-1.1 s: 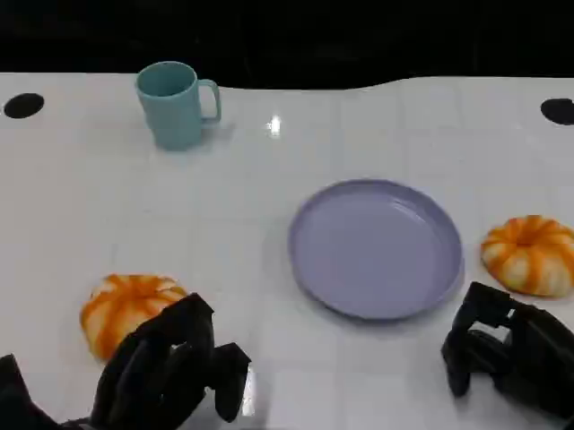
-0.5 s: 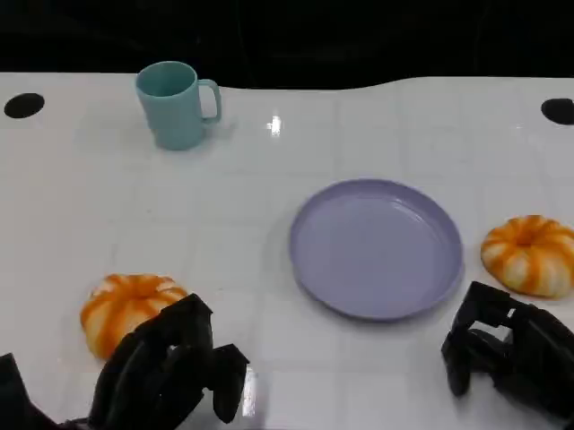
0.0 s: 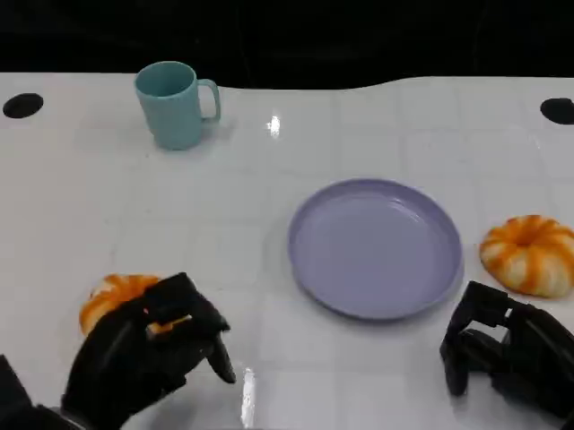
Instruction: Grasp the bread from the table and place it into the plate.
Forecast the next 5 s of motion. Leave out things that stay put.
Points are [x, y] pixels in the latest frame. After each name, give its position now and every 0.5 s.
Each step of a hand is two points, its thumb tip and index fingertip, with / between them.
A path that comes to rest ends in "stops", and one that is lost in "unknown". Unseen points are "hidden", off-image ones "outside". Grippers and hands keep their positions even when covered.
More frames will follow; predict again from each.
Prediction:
orange-striped round bread: [135, 317] [135, 317] [135, 317] [135, 317] [135, 317] [139, 298] [150, 261] [199, 215] [291, 194] [342, 199] [369, 210]
left robot hand: [231, 381]/[227, 329] [196, 370]/[213, 279] [144, 383]/[169, 283] [118, 376]/[167, 286] [112, 358]/[157, 290] [127, 337]/[156, 280] [150, 303]/[162, 251] [192, 258]/[207, 205] [278, 237]/[300, 184] [325, 237]/[353, 185] [345, 241]/[380, 188]

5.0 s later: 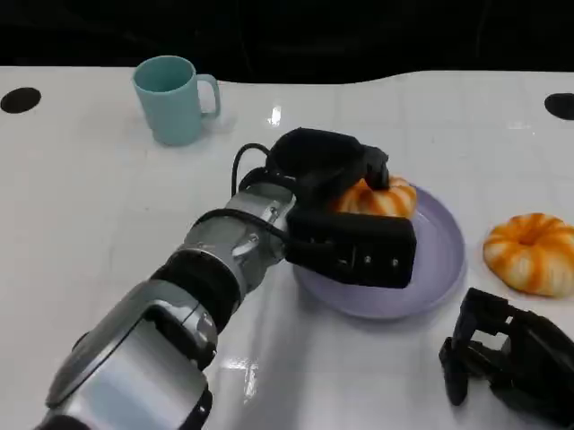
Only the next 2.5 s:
orange-striped round bread: [369, 210] [359, 231] [357, 236] stops
left robot hand: [345, 241]/[380, 188] [336, 251]/[368, 172] [340, 248]/[360, 161] [312, 288]/[315, 209] [276, 340]/[260, 270] [240, 393]/[206, 332]

